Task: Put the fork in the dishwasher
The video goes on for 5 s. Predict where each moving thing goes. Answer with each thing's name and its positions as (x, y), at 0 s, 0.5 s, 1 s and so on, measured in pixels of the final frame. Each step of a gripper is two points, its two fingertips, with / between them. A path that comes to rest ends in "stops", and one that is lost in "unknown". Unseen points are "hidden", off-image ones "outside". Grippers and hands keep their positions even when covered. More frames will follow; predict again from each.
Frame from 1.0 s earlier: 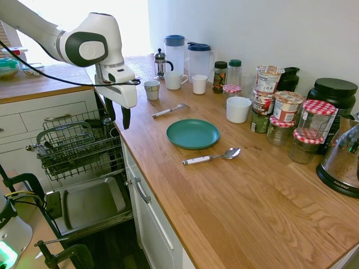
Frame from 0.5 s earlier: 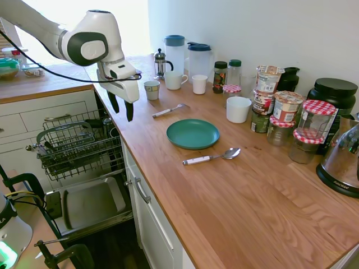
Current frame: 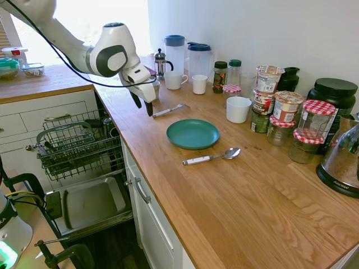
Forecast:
fork with white handle: (170, 110) (170, 110) (170, 110) (170, 110) (170, 109) (170, 109) (156, 99) (129, 91) (92, 100) (68, 112) (60, 122)
gripper: (151, 115)/(141, 107) (162, 116)/(152, 108) (163, 118)/(154, 111) (163, 118)/(155, 112) (161, 116)/(157, 113) (159, 115)/(158, 114) (157, 99)/(156, 98) (118, 88)/(117, 87) (82, 98)/(80, 98) (63, 108)/(61, 109) (53, 115)/(51, 116)

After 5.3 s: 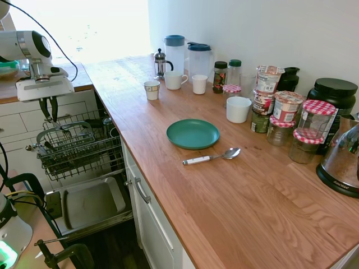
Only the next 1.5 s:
fork with white handle: (59, 127) (62, 131) (66, 134) (68, 136)
gripper: (55, 122)/(53, 122) (62, 128)/(60, 128) (66, 132)/(64, 132) (68, 132)/(65, 133)

